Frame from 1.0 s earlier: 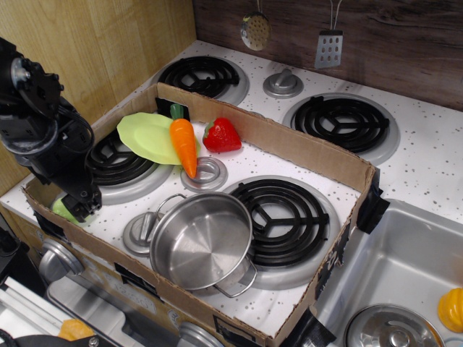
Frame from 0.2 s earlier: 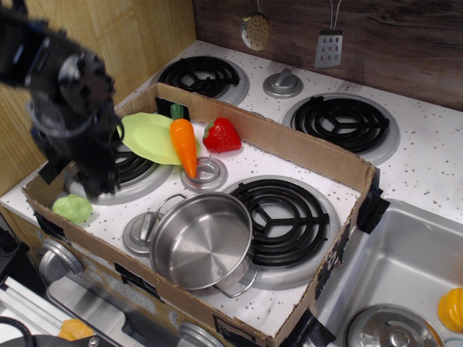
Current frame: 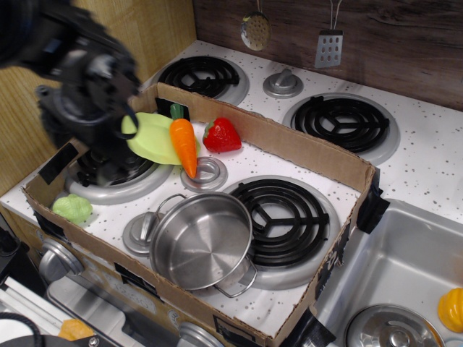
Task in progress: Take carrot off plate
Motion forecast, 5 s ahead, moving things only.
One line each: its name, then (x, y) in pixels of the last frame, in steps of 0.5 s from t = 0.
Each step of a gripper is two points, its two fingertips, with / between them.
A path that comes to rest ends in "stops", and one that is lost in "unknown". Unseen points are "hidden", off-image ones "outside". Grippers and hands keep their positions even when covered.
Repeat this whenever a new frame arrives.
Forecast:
orange toy carrot: (184, 142) (184, 142) (184, 142) (182, 142) (180, 143) (178, 144) (172, 142) (167, 129) (161, 116) (215, 130) (276, 148)
light green plate: (158, 139) (158, 139) (158, 139) (156, 139) (154, 138) (155, 139) (156, 139) (162, 138) (169, 137) stops
black robot gripper: (60, 149)/(106, 180) (96, 110)/(145, 131) (109, 100)/(160, 114) (132, 110)/(182, 124) (148, 124)/(195, 140) (152, 137)/(194, 152) (160, 140)/(190, 151) (157, 124)/(187, 137) (153, 108)/(183, 122) (202, 125)/(235, 139) (258, 146)/(296, 158)

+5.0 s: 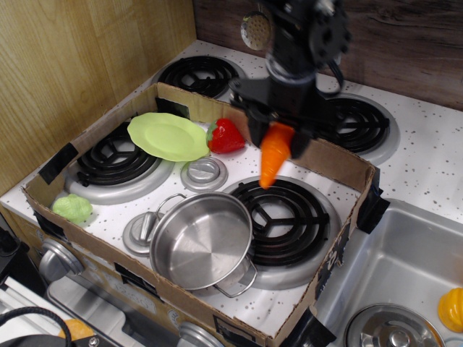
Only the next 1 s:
orange toy carrot: (276, 148) (313, 190) (316, 214)
black robot gripper: (258, 146)/(296, 158) (292, 187)/(333, 195) (288, 200)/(341, 210)

